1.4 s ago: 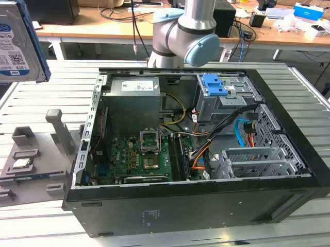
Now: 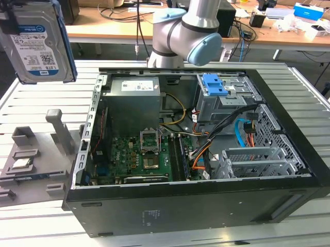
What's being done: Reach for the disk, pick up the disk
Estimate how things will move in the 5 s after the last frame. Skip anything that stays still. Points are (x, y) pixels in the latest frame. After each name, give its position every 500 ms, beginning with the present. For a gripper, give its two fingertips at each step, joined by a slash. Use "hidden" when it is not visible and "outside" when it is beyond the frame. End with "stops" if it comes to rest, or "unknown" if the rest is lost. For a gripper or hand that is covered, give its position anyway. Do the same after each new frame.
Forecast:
hard disk in blue caddy: (39, 44) (49, 44) (59, 45) (68, 45) (82, 45) (98, 45) (113, 45) (122, 45) (130, 45) (139, 45) (147, 46)
black Robotiq gripper: (11, 34)/(16, 28) (24, 34)/(28, 28) (36, 35)/(40, 28) (48, 35)/(52, 29) (64, 35)/(67, 29) (81, 36)/(84, 29) (99, 36)/(101, 30) (108, 36)/(110, 30) (117, 36)/(118, 30) (126, 36)/(127, 30) (135, 37)/(136, 30)

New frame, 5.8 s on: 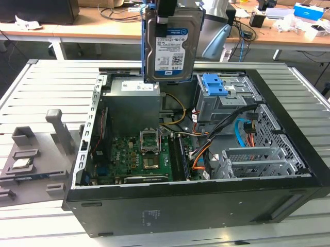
hard disk in blue caddy: (171, 46) (177, 46) (183, 46) (186, 47) (187, 49) (189, 52) (190, 54) (191, 57) (192, 59) (193, 62) (193, 64)
black Robotiq gripper: (161, 37)/(161, 31) (168, 37)/(167, 31) (174, 37)/(174, 31) (177, 38)/(177, 32) (178, 40)/(177, 34) (179, 43)/(178, 37) (179, 46)/(179, 39) (180, 49)/(179, 42) (181, 52)/(180, 45) (181, 55)/(181, 47) (182, 57)/(181, 50)

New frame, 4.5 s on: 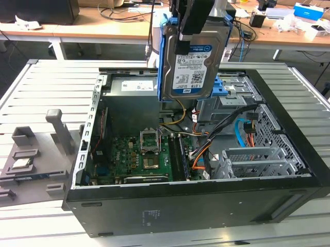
hard disk in blue caddy: (193, 62) (193, 64) (194, 66) (195, 69) (195, 71) (196, 74) (197, 76) (198, 79) (200, 83) (201, 88) (203, 92)
black Robotiq gripper: (181, 55)/(181, 47) (182, 57)/(181, 50) (183, 60)/(182, 52) (184, 62)/(183, 55) (184, 64)/(183, 57) (185, 67)/(184, 60) (186, 70)/(185, 63) (187, 73)/(186, 65) (188, 77)/(187, 69) (190, 83)/(188, 75) (191, 88)/(189, 79)

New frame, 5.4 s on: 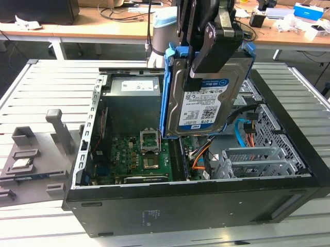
hard disk in blue caddy: (204, 95) (205, 99) (207, 105) (209, 109) (211, 113) (212, 117) (215, 123) (216, 128) (218, 132) (220, 134) (222, 135)
black Robotiq gripper: (192, 91)/(190, 82) (193, 96)/(192, 87) (195, 102)/(193, 93) (196, 107)/(194, 97) (198, 111)/(196, 101) (199, 115)/(196, 105) (201, 123)/(198, 112) (203, 128)/(200, 117) (204, 133)/(202, 122) (206, 135)/(203, 124) (207, 137)/(205, 126)

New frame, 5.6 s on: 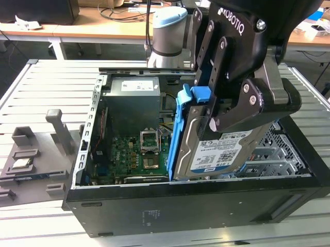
hard disk in blue caddy: (224, 137) (229, 133) (234, 130) (238, 127) (242, 126) (246, 125) (250, 122) (254, 120) (258, 118) (262, 116) (266, 117)
black Robotiq gripper: (209, 139)/(206, 128) (214, 135)/(211, 123) (218, 131)/(214, 120) (222, 129)/(218, 118) (226, 127)/(222, 116) (231, 125)/(226, 114) (236, 123)/(232, 112) (242, 120)/(237, 110) (247, 118)/(242, 108) (252, 117)/(247, 107) (256, 117)/(251, 107)

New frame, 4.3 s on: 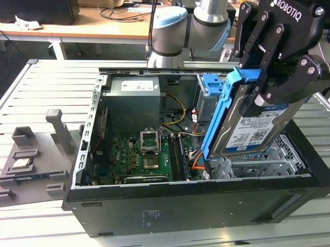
hard disk in blue caddy: (261, 116) (264, 117) (268, 117) (271, 117) (274, 117) (276, 117) (279, 116) (281, 116) (283, 116) (285, 119) (285, 121)
black Robotiq gripper: (251, 116)/(245, 107) (255, 117)/(249, 107) (259, 117)/(253, 108) (263, 118)/(257, 108) (266, 118)/(260, 108) (269, 118)/(263, 108) (272, 117)/(266, 108) (275, 117)/(269, 107) (278, 116)/(271, 107) (280, 119)/(273, 110) (280, 121)/(274, 112)

